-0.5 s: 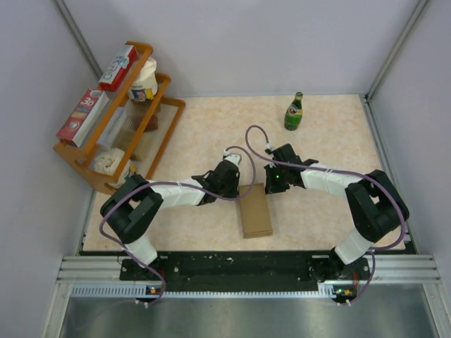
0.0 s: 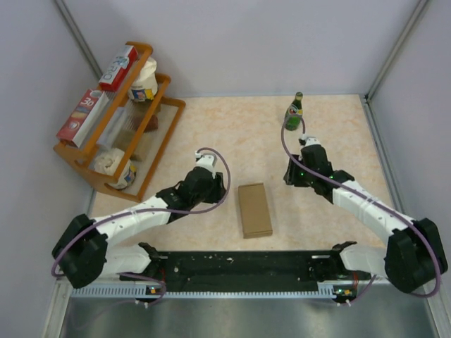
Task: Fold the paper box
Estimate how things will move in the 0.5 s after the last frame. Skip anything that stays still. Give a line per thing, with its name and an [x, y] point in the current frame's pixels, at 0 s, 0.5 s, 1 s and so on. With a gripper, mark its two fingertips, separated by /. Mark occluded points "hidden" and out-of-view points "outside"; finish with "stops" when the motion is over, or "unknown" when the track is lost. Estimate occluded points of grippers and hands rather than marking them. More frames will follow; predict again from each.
robot's left gripper: [214, 190]/[225, 192] [184, 184]/[205, 184]
robot's right gripper: [285, 177]/[293, 178] [289, 177]/[313, 178]

